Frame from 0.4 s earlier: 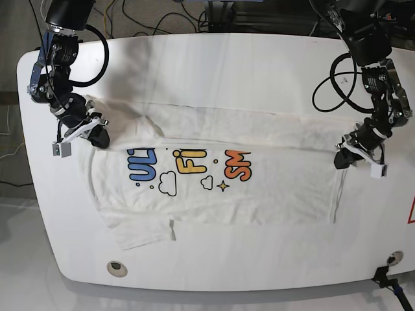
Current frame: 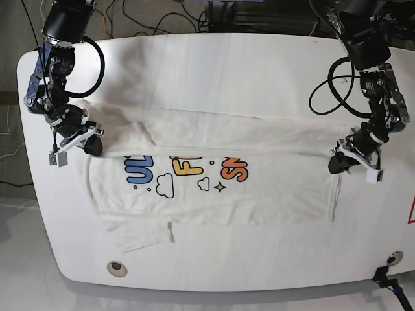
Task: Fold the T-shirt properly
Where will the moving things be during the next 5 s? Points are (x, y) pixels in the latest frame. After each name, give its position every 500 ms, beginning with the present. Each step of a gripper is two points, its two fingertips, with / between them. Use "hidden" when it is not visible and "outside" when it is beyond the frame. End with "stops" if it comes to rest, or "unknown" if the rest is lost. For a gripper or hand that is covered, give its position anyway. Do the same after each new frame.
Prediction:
white printed T-shirt: (207, 171) (206, 171) (205, 171) (205, 170) (201, 168) (201, 168) (202, 168) (207, 162) (214, 146) (217, 130) (220, 114)
robot's left gripper: (338, 175)/(338, 175) (355, 170)/(336, 170) (362, 163)/(341, 157) (368, 156)/(346, 150) (367, 159)/(346, 154) (359, 150)/(339, 147) (346, 140)/(330, 137) (336, 129)/(335, 129) (343, 95)/(342, 94) (356, 74)/(355, 73) (356, 74)/(355, 74)
robot's right gripper: (99, 154)/(98, 154) (90, 148)/(66, 147) (86, 127)/(60, 129) (88, 118)/(64, 118) (82, 117)/(79, 118) (81, 117)/(79, 117) (83, 117)/(81, 117) (87, 111)/(84, 111) (98, 79)/(96, 79) (98, 59)/(96, 60) (96, 60)/(94, 60)

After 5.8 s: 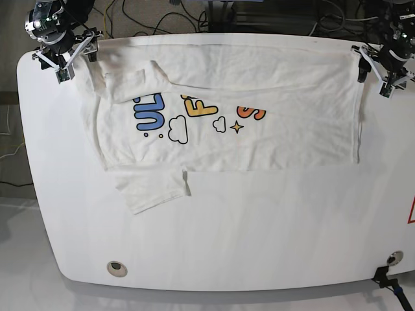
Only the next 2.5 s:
robot's left gripper: (377, 92)/(360, 84) (388, 118)/(370, 111) (374, 129)/(356, 123) (369, 135)/(351, 129) (369, 133)/(350, 127) (369, 131)/(350, 125)
robot's right gripper: (91, 63)/(66, 69) (84, 81)/(59, 87) (93, 101)/(68, 111) (96, 87)/(96, 87) (89, 81)/(89, 81) (82, 90)/(82, 90)

